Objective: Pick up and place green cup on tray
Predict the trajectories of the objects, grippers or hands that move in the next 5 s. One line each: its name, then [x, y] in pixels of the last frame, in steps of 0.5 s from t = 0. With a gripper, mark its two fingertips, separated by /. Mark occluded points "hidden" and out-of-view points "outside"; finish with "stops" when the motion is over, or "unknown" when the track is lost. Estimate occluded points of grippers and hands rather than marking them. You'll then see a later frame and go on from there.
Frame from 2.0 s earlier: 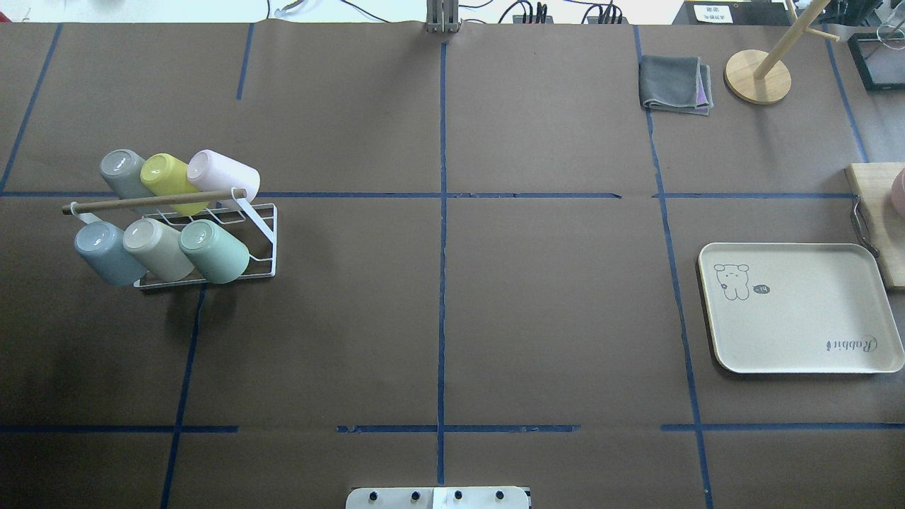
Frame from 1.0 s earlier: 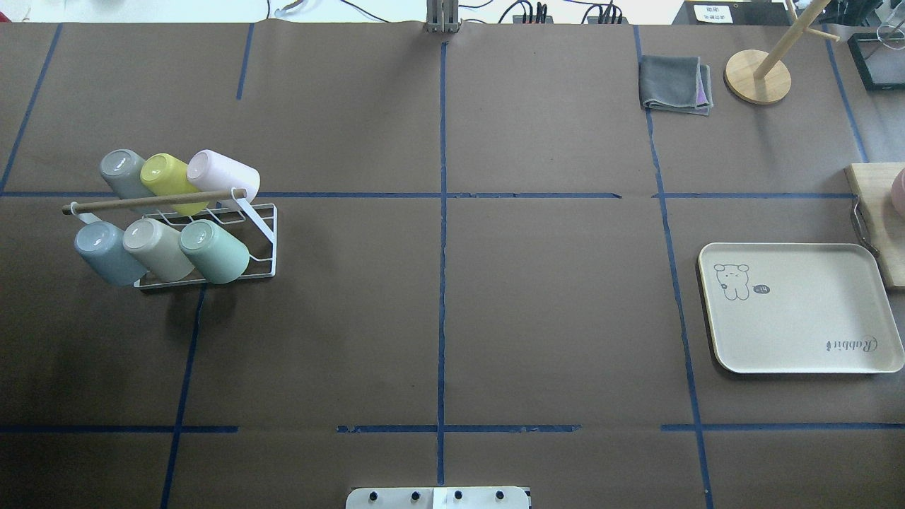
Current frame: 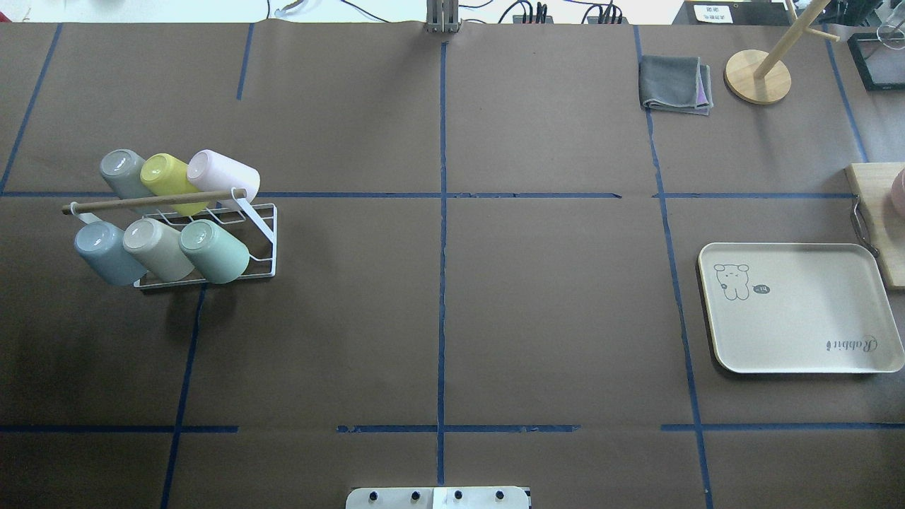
robot's right gripper: outside outside [882, 284]/outside [856, 304]/outside [858, 315]/outside [860, 317]/[903, 323] [869, 313]/outside [874, 312]/outside [879, 313]/[899, 316] stops

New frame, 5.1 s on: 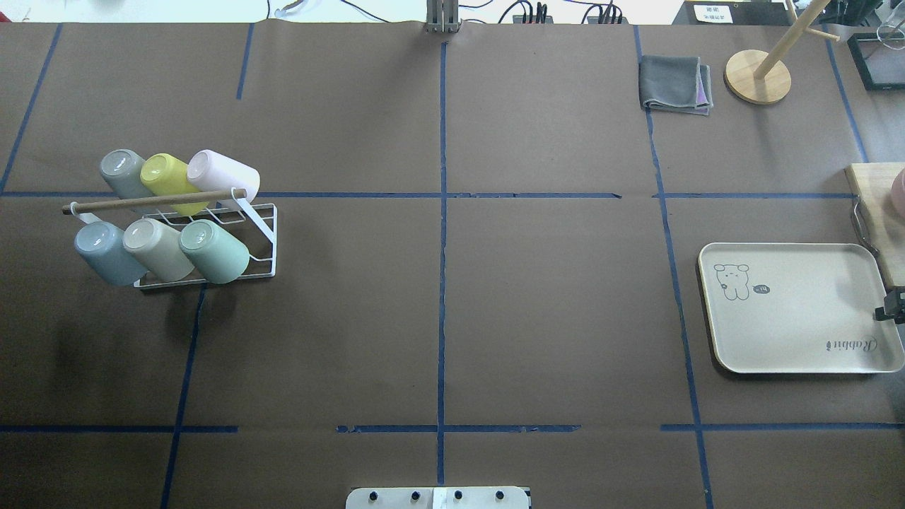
cream rabbit tray: [800, 308] [799, 308] [794, 295] [778, 271] [758, 239] [624, 197] [517, 224] [455, 258] [442, 278] [436, 288] [436, 288]
robot's right gripper: [879, 314]/[894, 316] [881, 315]/[889, 317] [881, 312]/[884, 313] [889, 290]/[891, 290] [844, 243]/[846, 243] [717, 217]/[719, 217] [605, 249]/[607, 250] [539, 285]/[541, 285] [534, 294]/[538, 295] [525, 284]/[549, 289] [553, 240]/[603, 253]

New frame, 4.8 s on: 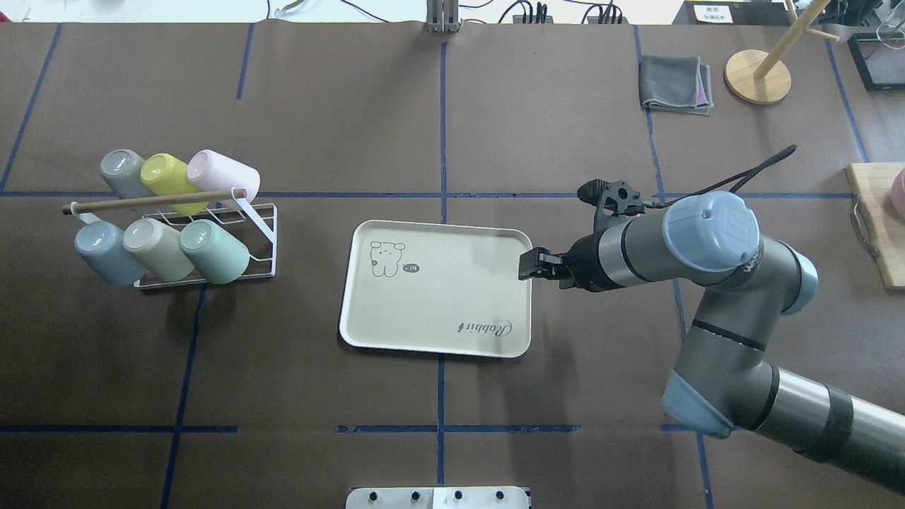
robot's left gripper: outside outside outside outside/[19, 188] [125, 176]/[89, 241] [200, 216]/[151, 268] [216, 223]/[163, 268] [236, 240]/[177, 272] [243, 244]/[186, 270] [241, 230]/[189, 253] [233, 222]/[182, 245]
robot's right gripper: [539, 254]/[584, 265] [592, 222]/[646, 229] [648, 203]/[704, 206] [728, 197]/[785, 194] [751, 206]/[807, 202] [758, 210]/[814, 206] [761, 209]/[817, 206] stops

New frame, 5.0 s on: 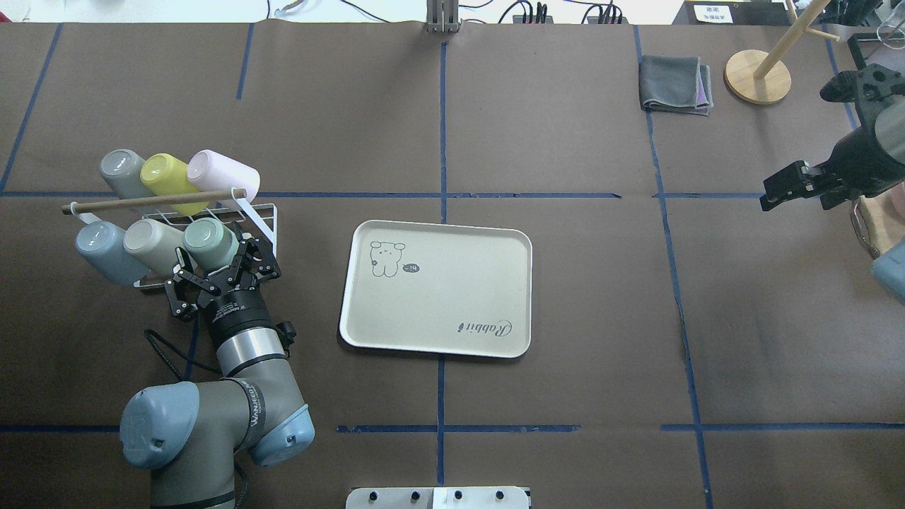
green cup: [216, 249] [216, 249] [216, 249] [216, 247] [216, 245] [215, 241] [215, 235] [213, 230] [190, 226] [180, 222] [173, 201]
robot's left gripper: [234, 222]/[183, 245] [235, 225]/[184, 248] [239, 231]/[191, 252] [237, 222]/[187, 243] [235, 217]/[192, 236] [232, 214]/[194, 231] [234, 207]/[194, 224] [232, 205]/[192, 222] [213, 200]/[171, 217] [204, 195]/[161, 213] [200, 174]/[156, 194]

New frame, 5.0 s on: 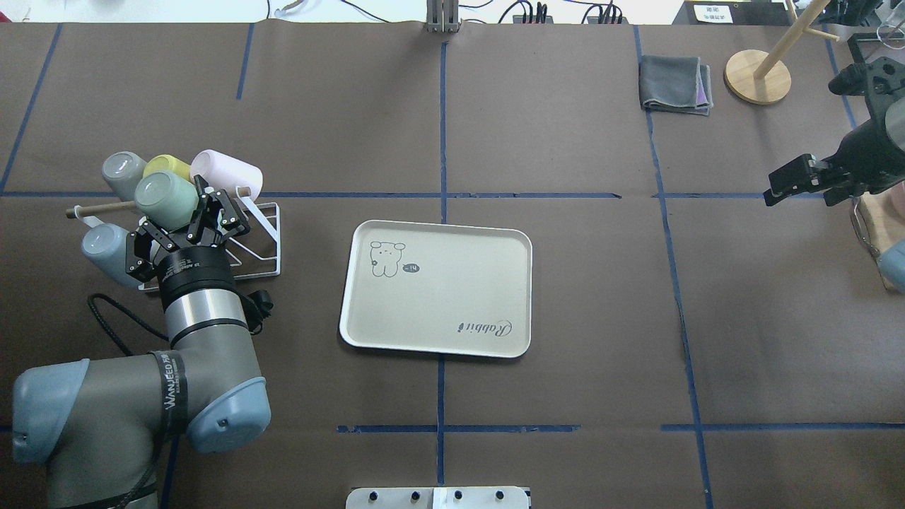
green cup: [171, 202] [213, 176] [257, 177] [314, 189] [351, 197] [376, 205] [396, 217] [416, 230] [436, 242] stops
robot's left gripper: [200, 175]/[156, 196] [233, 141]/[202, 174] [263, 138]/[265, 181] [306, 160]/[328, 201] [339, 172]/[362, 208] [367, 187]/[397, 219] [416, 211]/[448, 237] [437, 218]/[468, 242] [428, 231]/[459, 253] stops

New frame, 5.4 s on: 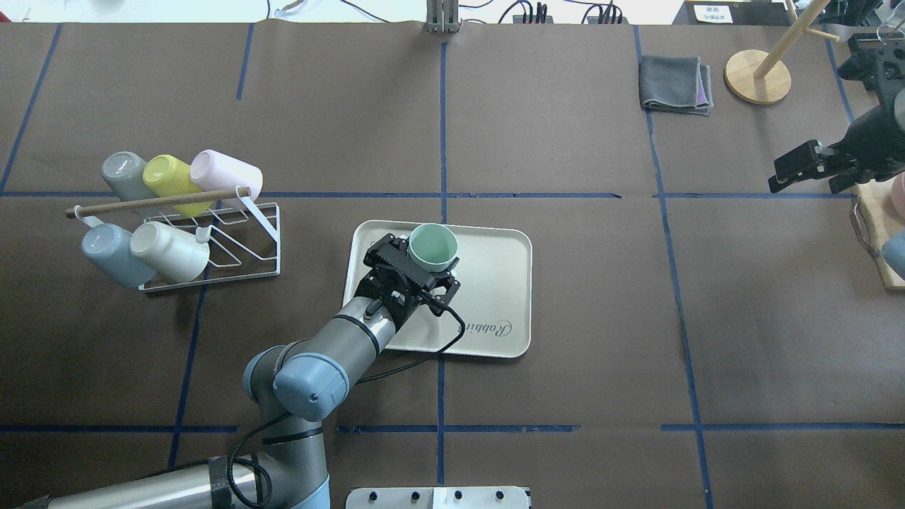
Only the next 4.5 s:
robot's left gripper: [423, 233]/[457, 258] [421, 232]/[459, 260] [422, 227]/[466, 259] [427, 193]/[476, 230] [359, 119]/[411, 159] [210, 23]/[261, 56] [27, 10]/[82, 32] outside outside outside
robot's right gripper: [773, 187]/[829, 188] [773, 186]/[829, 186] [774, 185]/[830, 186] [775, 185]/[832, 185] [781, 181]/[837, 182] [793, 173]/[849, 176] [804, 167]/[859, 171] [835, 156]/[889, 157] [902, 150]/outside outside

